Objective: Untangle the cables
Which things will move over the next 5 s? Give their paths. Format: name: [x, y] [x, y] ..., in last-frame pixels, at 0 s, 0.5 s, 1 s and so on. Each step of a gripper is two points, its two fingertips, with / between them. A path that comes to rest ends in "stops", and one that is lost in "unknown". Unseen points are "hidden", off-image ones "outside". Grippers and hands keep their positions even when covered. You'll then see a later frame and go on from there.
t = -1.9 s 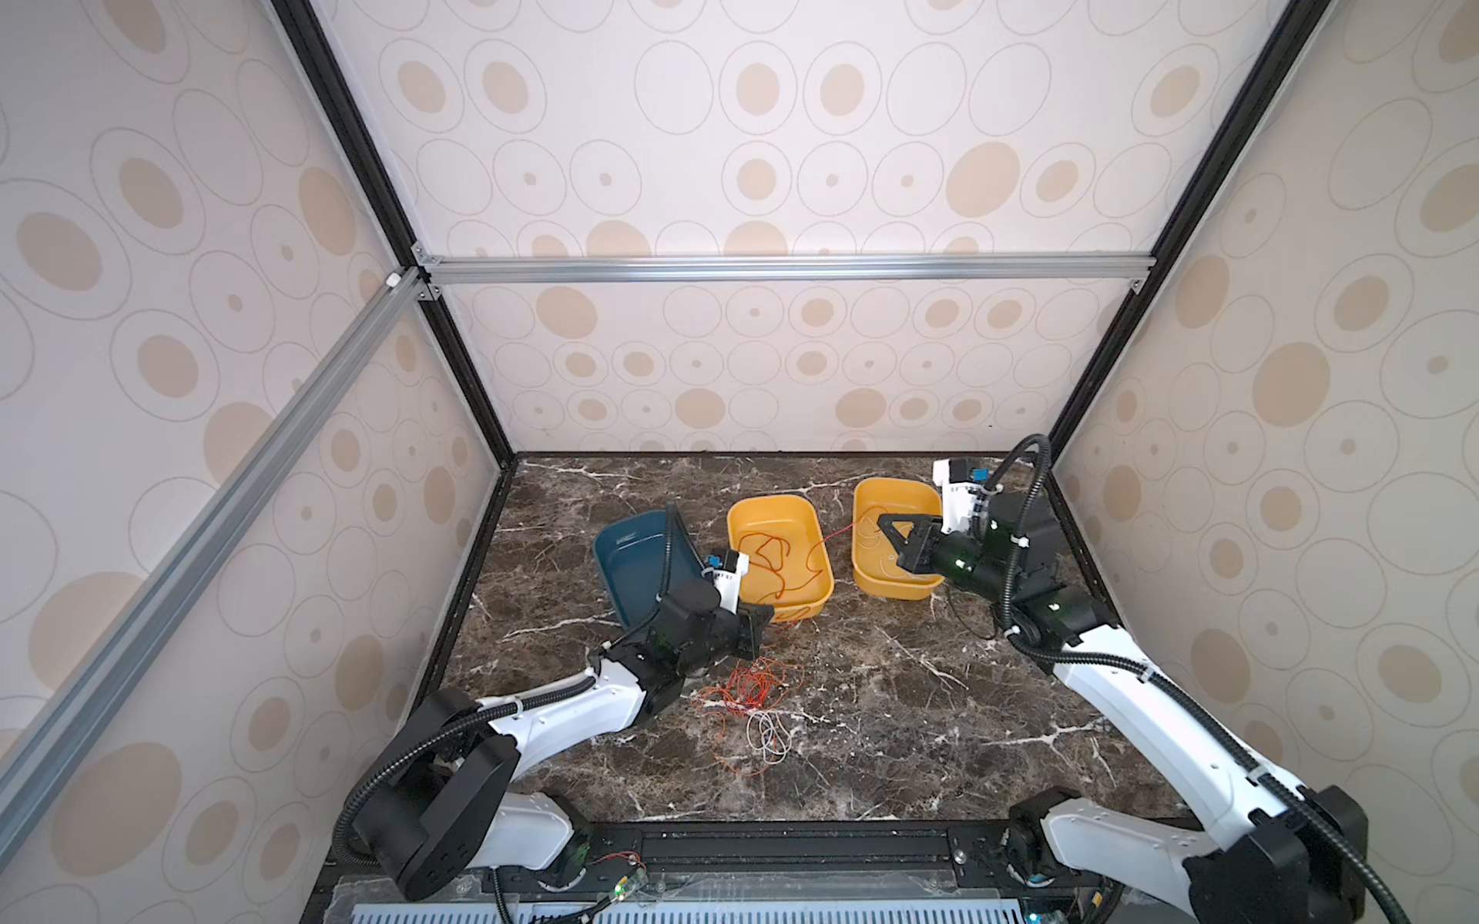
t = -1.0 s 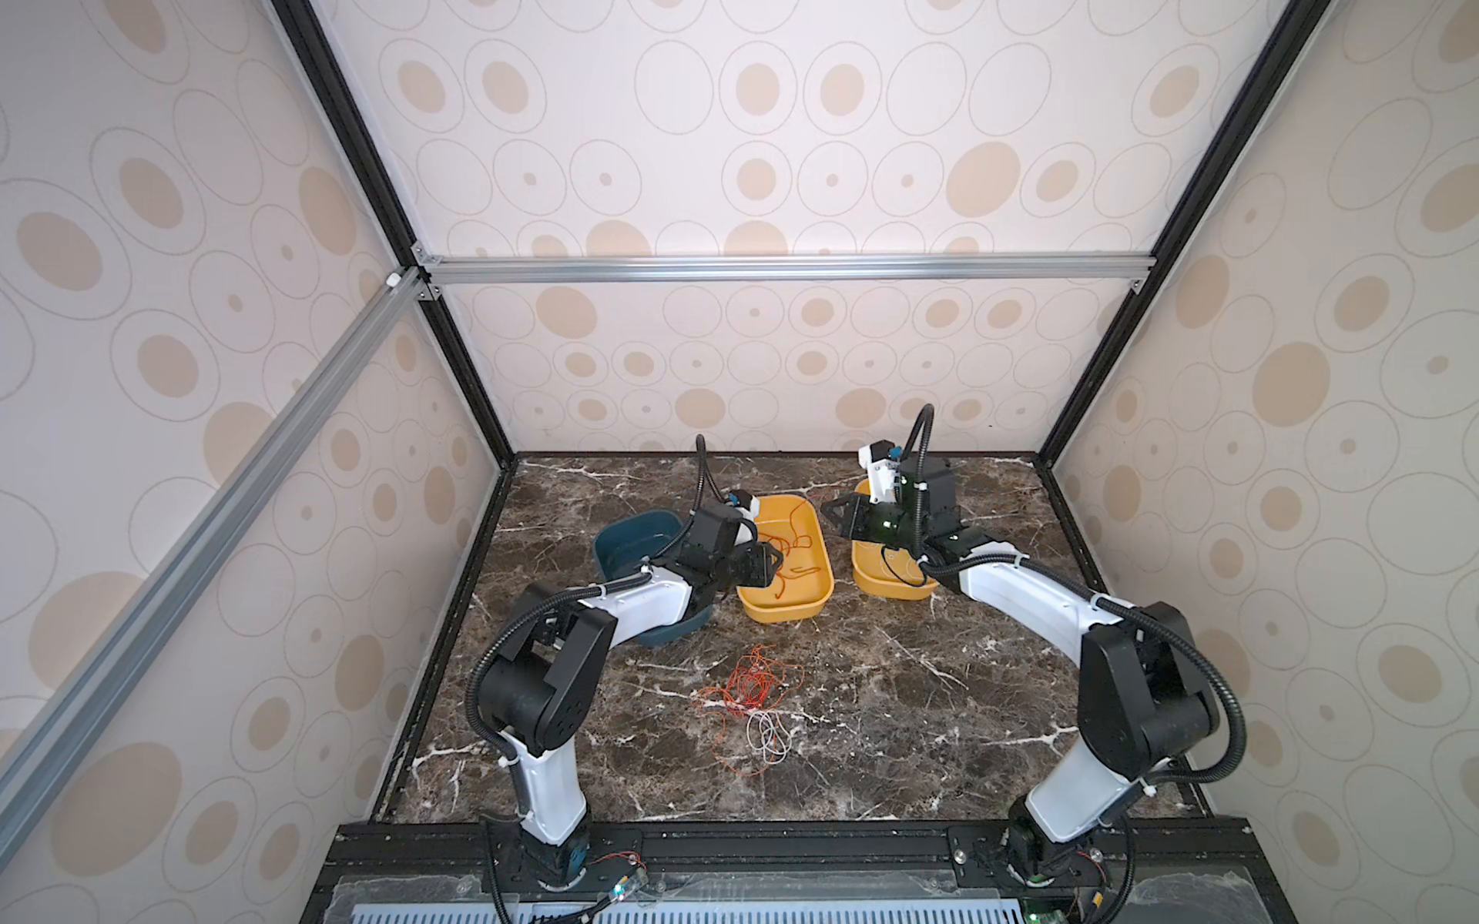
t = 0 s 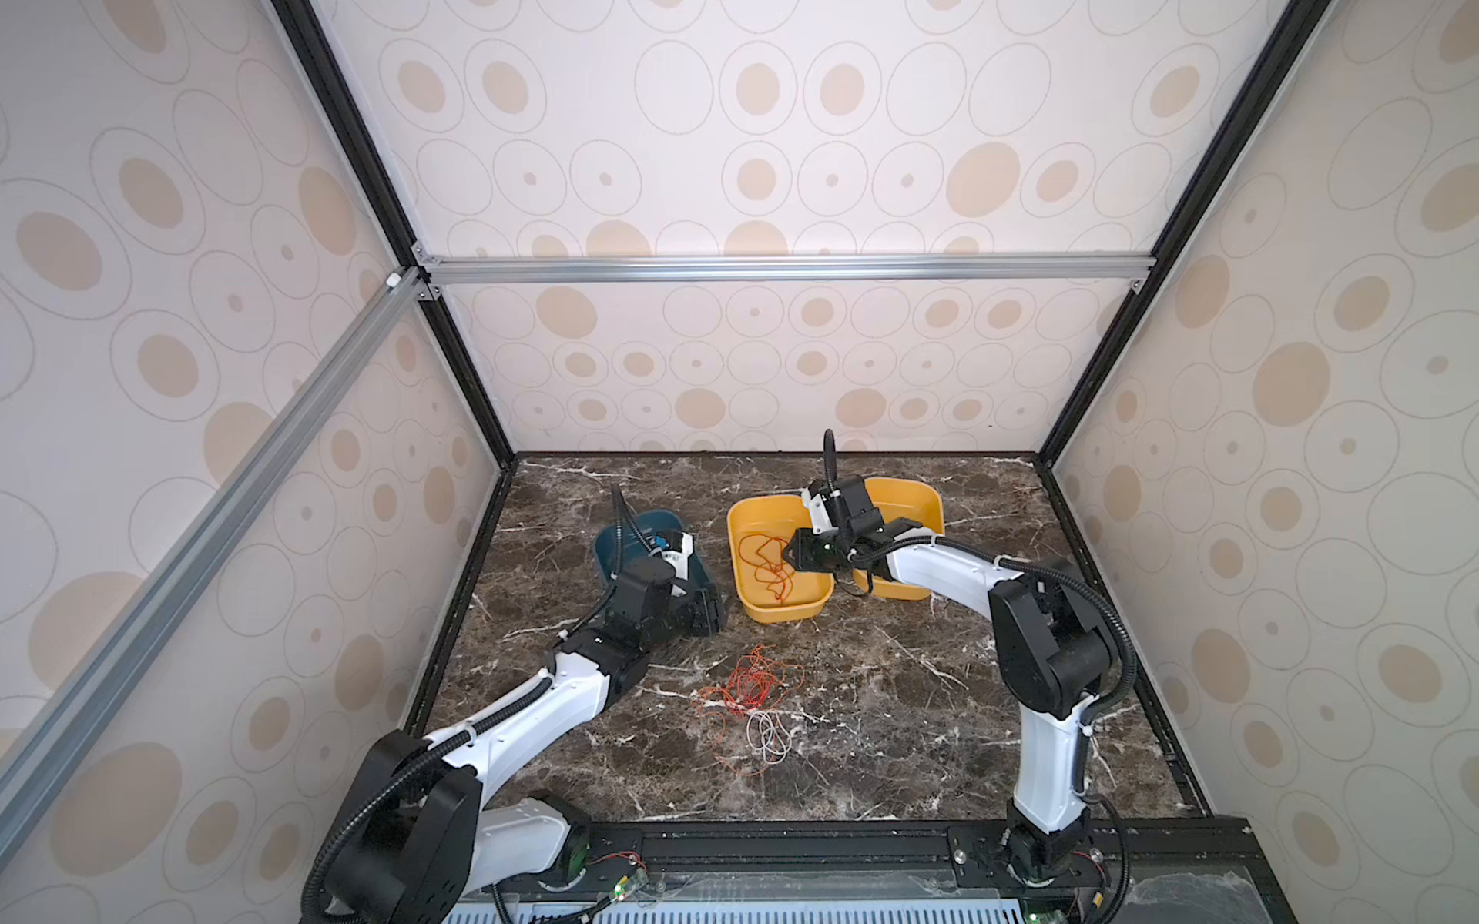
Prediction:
white cable: [776, 732] [776, 732] [775, 734] [773, 735] [772, 737] [795, 710] [818, 683] [841, 656] [818, 642] stops
orange cable: [737, 688] [737, 688] [743, 685] [748, 682] [753, 679] [749, 686] [744, 693] [739, 700] [781, 700] stops
left gripper: [714, 598]/[726, 617] [703, 638]/[714, 663] [717, 651]/[726, 673] [732, 664]/[739, 683] [746, 677]/[751, 693] [746, 675]/[750, 688] [746, 674]/[749, 682] [746, 672]/[749, 677] [765, 681]/[767, 695] [800, 670]/[804, 678] [805, 663]/[813, 678]
right gripper: [783, 545]/[786, 561] [793, 543]/[795, 561] [788, 601]/[793, 619] [783, 658]/[790, 677] [779, 716]/[788, 735] [806, 693]/[812, 707] [833, 670]/[836, 679] [860, 647]/[860, 651] [839, 633]/[839, 638] [837, 625]/[837, 630] [835, 621]/[835, 626]

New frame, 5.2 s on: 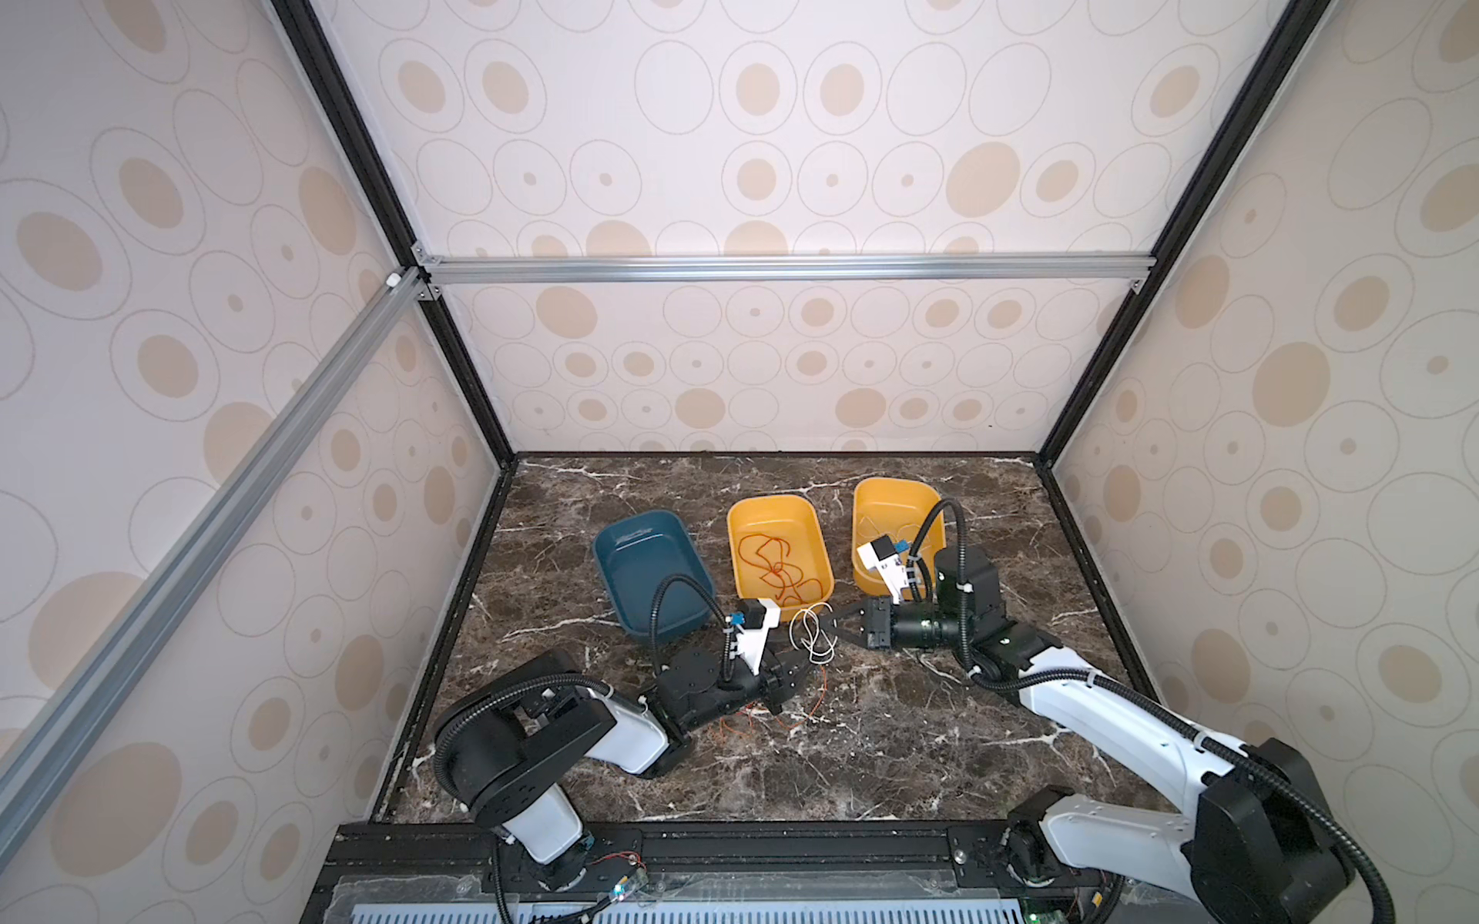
white cable: [813, 633] [825, 623] [844, 623] [862, 620] [860, 625] [844, 638] [828, 651] [823, 650] stops
orange cable: [786, 695] [782, 697] [776, 699] [766, 700] [759, 699] [752, 699] stops
left gripper: [804, 661]/[813, 679] [806, 654]/[812, 664] [808, 654]/[813, 660] [794, 670]/[797, 676] [786, 672]/[790, 681] [791, 661]/[796, 673] [796, 649]/[803, 665] [799, 643]/[804, 654] stops
right gripper: [834, 619]/[834, 624] [849, 604]/[849, 609] [870, 614]/[870, 618] [887, 617]/[887, 621] [883, 619]/[883, 625] [867, 631]/[868, 639] [851, 642]/[853, 653] [844, 633]/[847, 650] [838, 638]/[840, 649] [830, 648]/[832, 655] [824, 654]/[827, 659]

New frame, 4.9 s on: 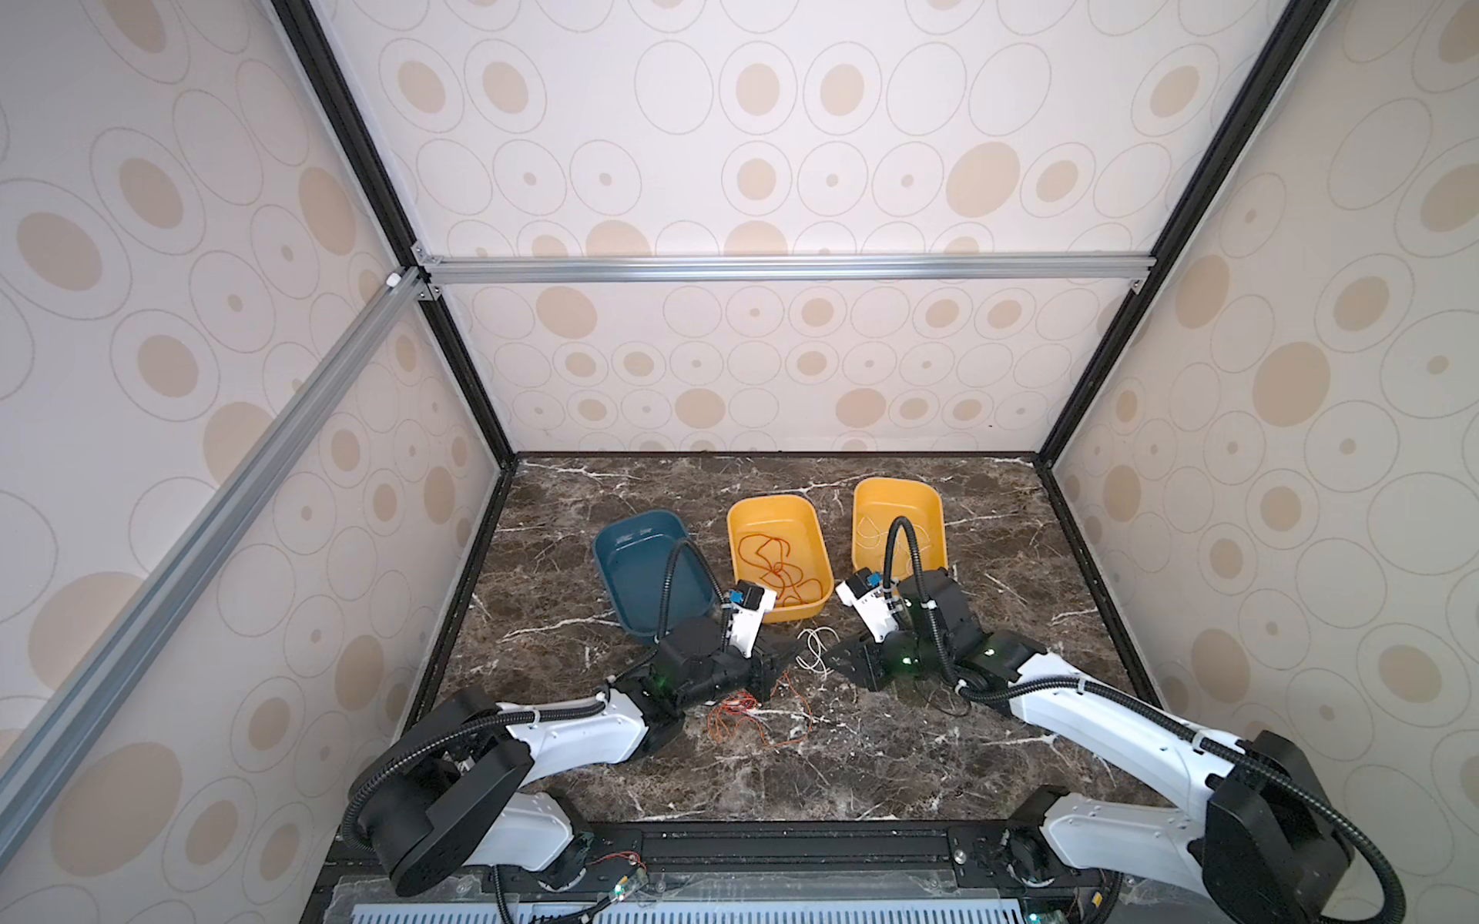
left gripper: [797, 642]/[800, 647] [794, 642]/[796, 647] [786, 643]/[788, 648] [781, 645]/[783, 650] [776, 647]/[779, 651] [775, 647]/[778, 651] [771, 649]/[773, 654] [766, 654]/[768, 658] [762, 662]/[764, 666] stops
right gripper: [823, 656]/[825, 661] [829, 648]/[831, 652] [831, 646]/[833, 650] [824, 654]/[827, 660] [810, 661]/[813, 671] [806, 662]/[809, 669] [821, 653]/[824, 658] [831, 648]/[833, 652] [838, 633]/[841, 638] [844, 612]/[847, 616] [847, 619]/[850, 624]

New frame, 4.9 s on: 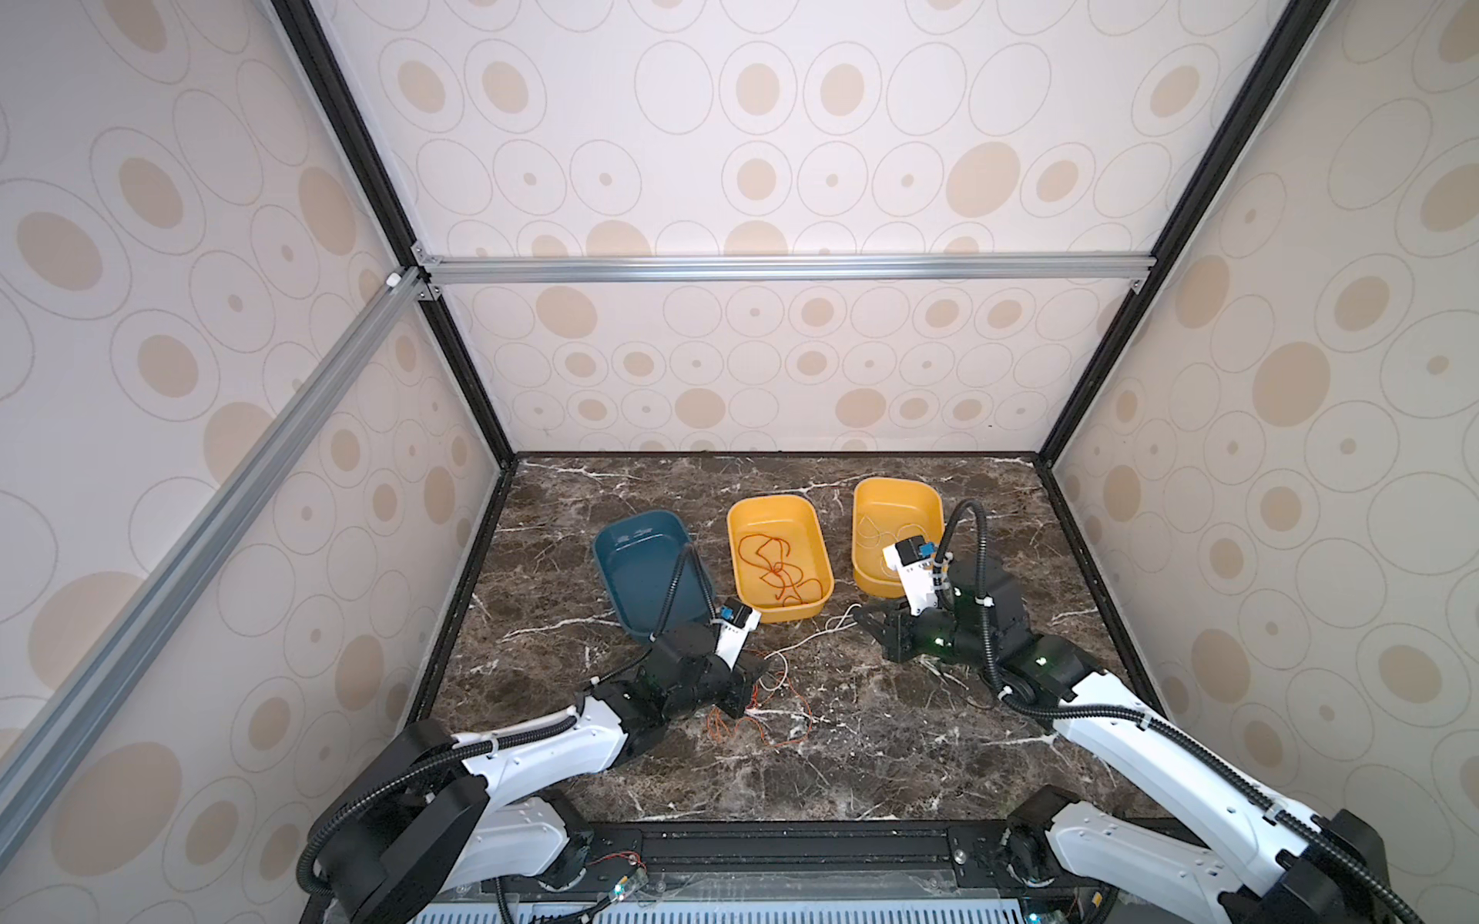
white cable: [806, 644] [786, 644] [793, 631] [801, 618] [827, 579] [866, 521] [884, 524] [894, 543] stops
left gripper: [763, 668]/[765, 672] [749, 651]/[751, 656] [762, 628]/[765, 633] [776, 605]/[778, 610] [794, 571]/[797, 575] [819, 523]/[821, 528] [863, 509]/[866, 514] [880, 513]/[883, 529] [860, 517]/[862, 535] [796, 574]/[796, 594] [747, 643]/[750, 665]
right gripper: [853, 610]/[855, 614] [832, 644]/[834, 649] [830, 639]/[832, 643] [828, 633]/[830, 638] [858, 595]/[861, 600] [907, 533]/[910, 538] [904, 520]/[906, 534] [904, 527]/[904, 545] [896, 531]/[896, 548] [842, 574]/[845, 593] [784, 652]/[792, 671]

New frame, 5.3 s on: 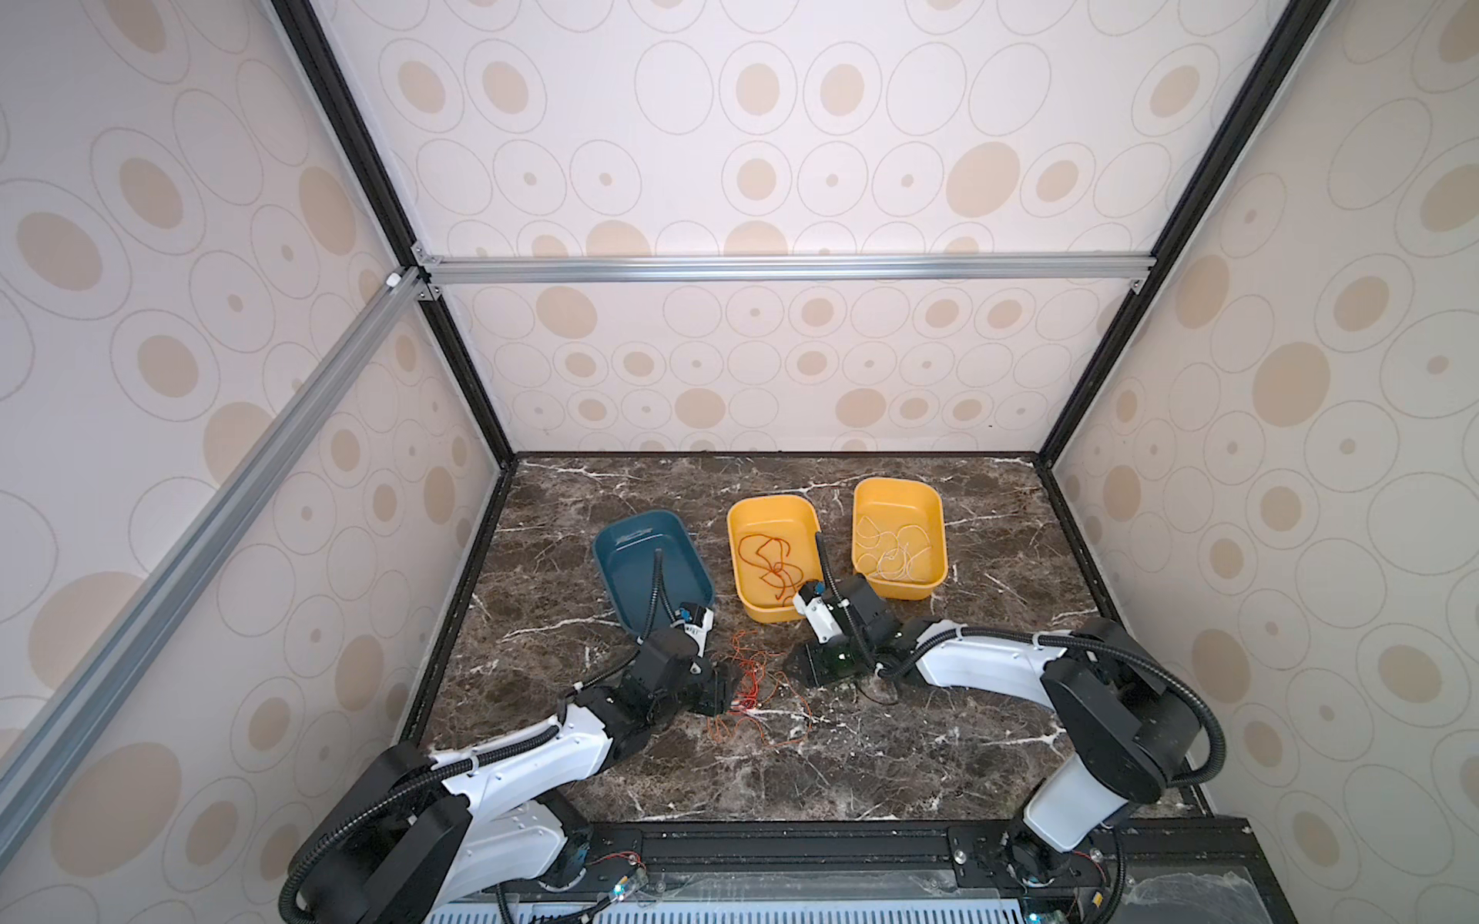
red cable: [739, 686] [739, 684] [743, 680] [734, 674] [716, 673] stops
orange cable: [739, 681] [739, 679] [741, 675] [734, 669] [720, 666] stops
left gripper: [735, 672]/[739, 691] [733, 677]/[737, 688] [726, 679]/[731, 683] [716, 677]/[720, 682] [701, 679]/[706, 683] stops
right gripper: [781, 658]/[790, 677] [776, 647]/[786, 665] [801, 644]/[808, 663] [812, 653]/[822, 671] [805, 658]/[816, 677] [794, 679]/[808, 696] [785, 699]/[801, 717] [804, 696]/[822, 713] [881, 686]/[900, 698] [849, 686]/[866, 703] [756, 712]/[771, 726]

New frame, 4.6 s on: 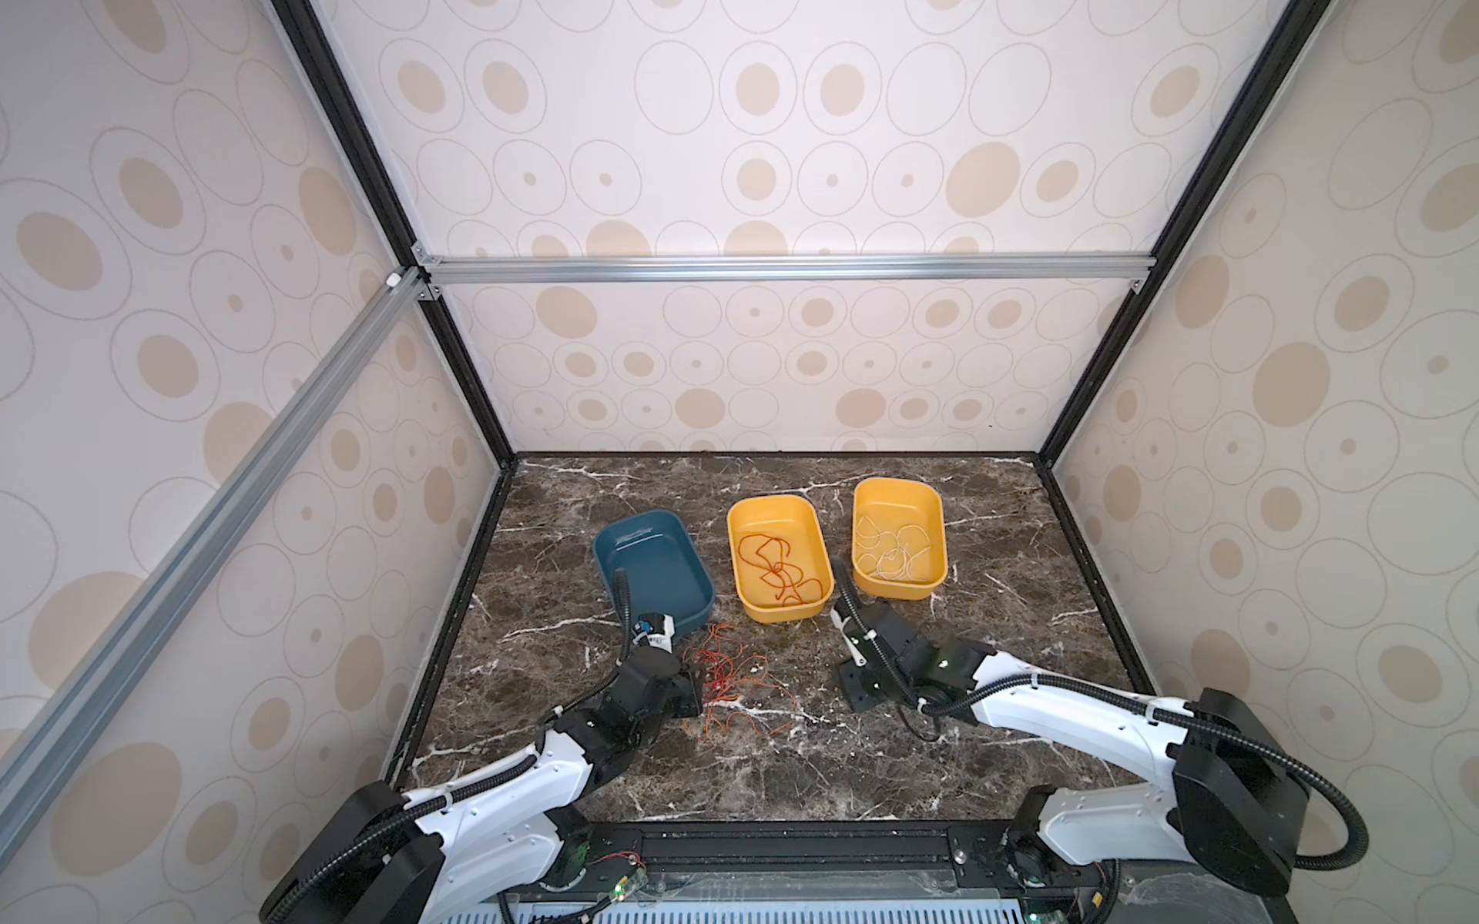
orange cable: [716, 665] [716, 665] [716, 665] [728, 669] [747, 675] [770, 675] [788, 669] [808, 662] [839, 655] [848, 658] [831, 654]
right gripper: [837, 686]/[853, 705] [736, 719]/[751, 732] [720, 722]/[732, 733] [771, 723]/[779, 730] [824, 697]/[831, 704] [865, 671]/[870, 678] [877, 649]/[879, 656] [870, 635]/[872, 640] [949, 625]/[951, 630] [958, 616]/[960, 621] [912, 596]/[914, 601]

